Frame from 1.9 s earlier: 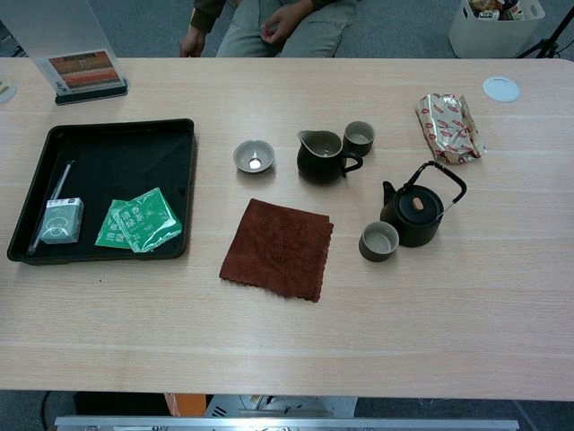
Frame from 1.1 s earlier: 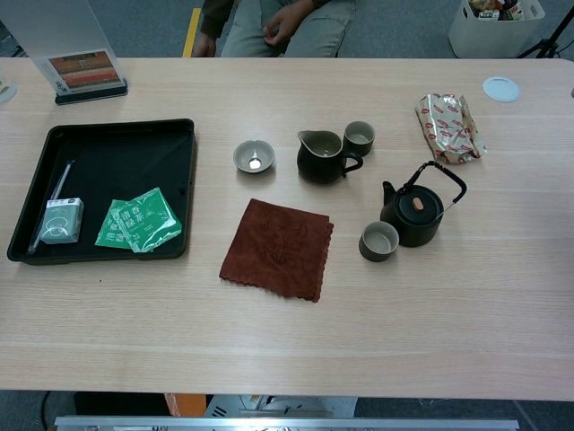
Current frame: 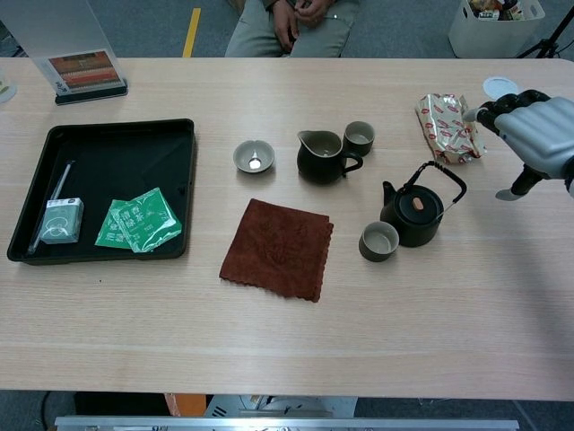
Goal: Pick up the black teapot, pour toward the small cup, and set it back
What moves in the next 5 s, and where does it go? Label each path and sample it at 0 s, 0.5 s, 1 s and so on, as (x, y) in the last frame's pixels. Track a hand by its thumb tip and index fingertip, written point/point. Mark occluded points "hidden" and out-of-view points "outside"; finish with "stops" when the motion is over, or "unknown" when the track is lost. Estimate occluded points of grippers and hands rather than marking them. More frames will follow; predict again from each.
black teapot: (417, 209) (417, 209) (410, 205) (405, 202) (404, 201) (404, 201) (404, 203) (408, 211) (410, 217) (412, 223) (413, 225)
small dark teacup with grey interior: (378, 242) (378, 242) (378, 242) (378, 242) (378, 242) (378, 242) (378, 242) (376, 246) (375, 249) stops
five-fingered robot hand: (499, 195)/(465, 117) (475, 196)/(442, 122) (456, 183)/(424, 110) (445, 165)/(418, 86) (436, 163)/(418, 95) (425, 180)/(413, 140) (409, 190)/(400, 155) (411, 195)/(402, 165) (411, 201)/(403, 175) (410, 207)/(404, 183) (410, 215)/(405, 192)

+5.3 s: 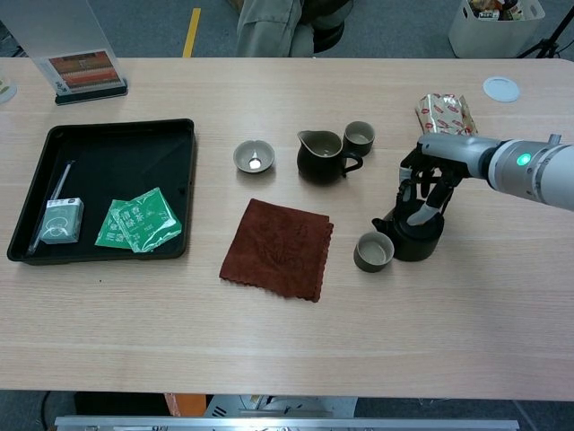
black teapot: (413, 225) (413, 225) (412, 224) (411, 221) (409, 216) (404, 204) (401, 192) (405, 179) (410, 161) (424, 138) (432, 125)
five-fingered robot hand: (411, 221)/(405, 198) (409, 219)/(410, 198) (408, 219)/(410, 198) (409, 217)/(416, 195) (407, 213)/(418, 190) (399, 207)/(420, 180) (383, 172)/(418, 165) (392, 137)/(423, 146) (406, 109)/(429, 124) (416, 89)/(435, 104) (423, 77)/(439, 94)

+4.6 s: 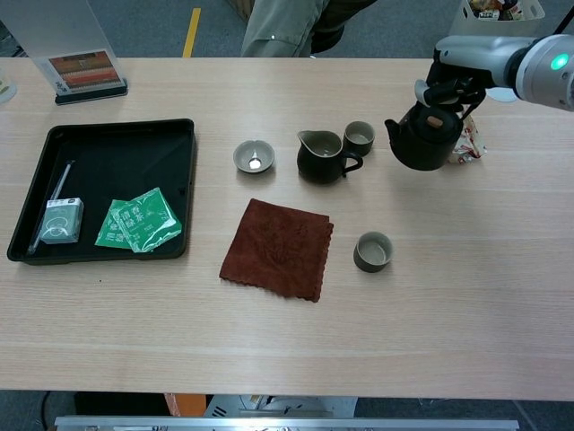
black teapot: (428, 132) (434, 123) (435, 111) (424, 101) (417, 97) (411, 99) (404, 97) (398, 95) (396, 97) (397, 96) (397, 103)
five-fingered robot hand: (420, 84)/(437, 100) (424, 75)/(439, 92) (420, 69)/(436, 87) (402, 65)/(421, 83) (388, 66)/(410, 83) (380, 74)/(402, 87) (371, 77)/(394, 88) (368, 78)/(389, 88) (364, 81)/(386, 91) (368, 81)/(388, 90) (368, 81)/(390, 93)

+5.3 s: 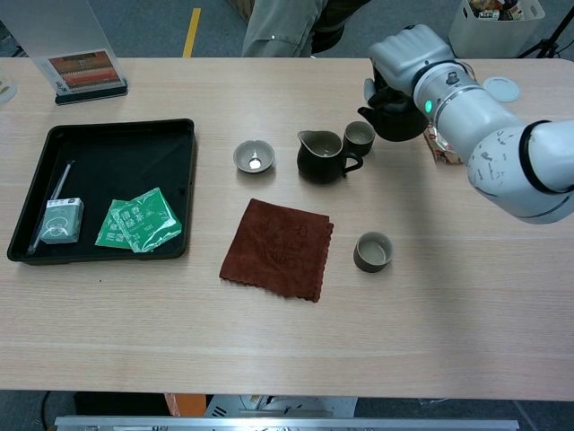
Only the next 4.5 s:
black teapot: (396, 108) (399, 121) (406, 158) (407, 187) (403, 199) (402, 199) (398, 192) stops
five-fingered robot hand: (369, 82)/(391, 95) (381, 85)/(401, 103) (392, 123)/(412, 144) (393, 156)/(413, 176) (389, 171)/(410, 189) (391, 176)/(410, 191) (388, 195)/(399, 184) (392, 173)/(385, 138) (464, 139)/(451, 95) outside

